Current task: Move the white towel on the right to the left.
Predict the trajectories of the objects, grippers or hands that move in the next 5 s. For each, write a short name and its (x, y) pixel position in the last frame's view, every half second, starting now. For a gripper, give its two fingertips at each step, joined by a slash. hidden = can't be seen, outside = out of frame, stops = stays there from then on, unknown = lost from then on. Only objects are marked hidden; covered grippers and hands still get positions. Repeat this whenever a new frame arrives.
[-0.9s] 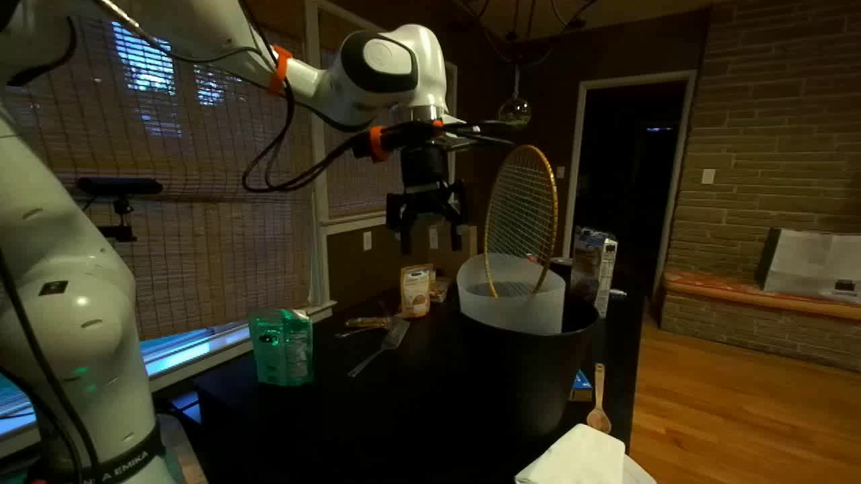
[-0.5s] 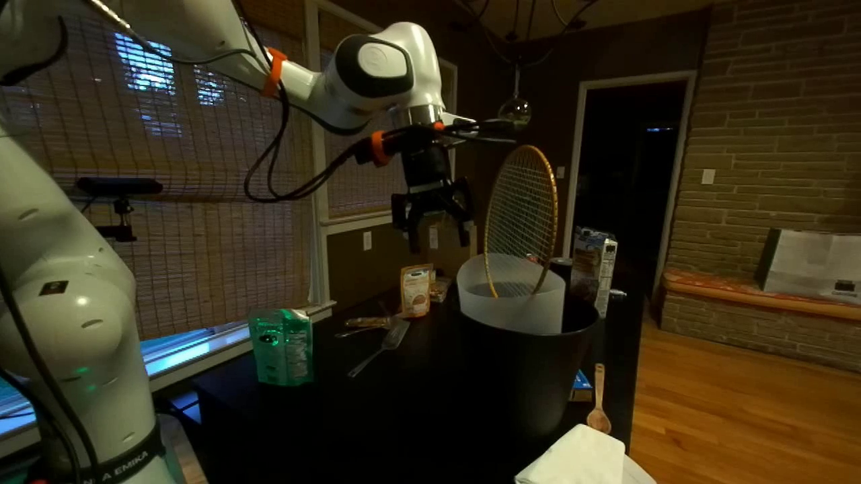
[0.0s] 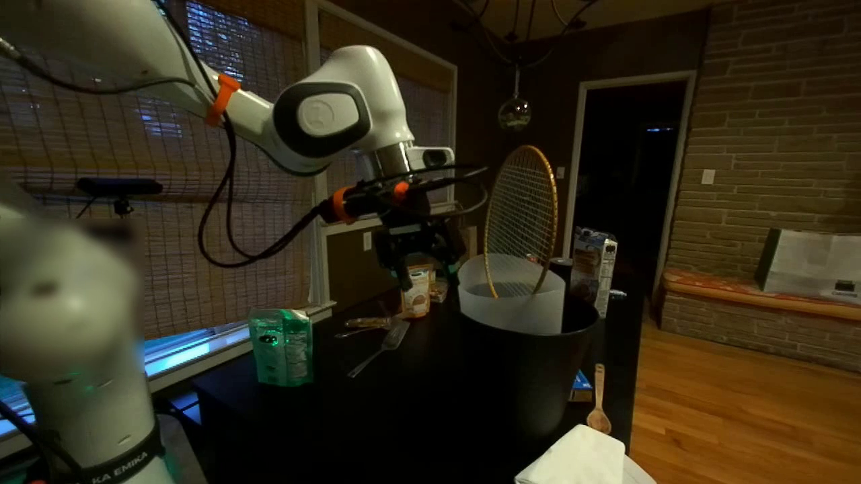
white towel: (581, 465) (581, 465) (581, 465) (581, 465) (581, 465) (581, 465) (581, 465) (581, 465) (579, 465) (577, 465) (534, 460)
gripper: (456, 285)/(413, 288) (455, 387)/(412, 375) (472, 414)/(427, 399) (514, 466)/(466, 447) outside (527, 482)/(484, 459) outside/(515, 473) outside/(518, 467) outside outside (487, 471)/(484, 468)

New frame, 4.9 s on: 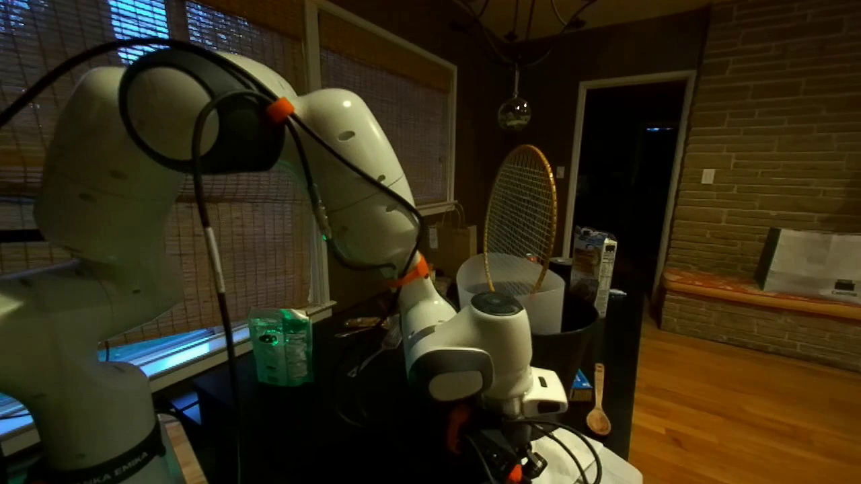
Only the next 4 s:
white towel: (574, 465) (423, 448) (405, 435) (396, 389) (400, 375) (404, 362) (406, 353) stops
gripper: outside/(511, 482) (409, 426)/(406, 424) (396, 415)/(392, 413) (385, 366)/(381, 366) (387, 355)/(384, 354) (395, 328)/(392, 329) (407, 322)/(389, 324) (413, 321)/(381, 321) (415, 317)/(382, 318)

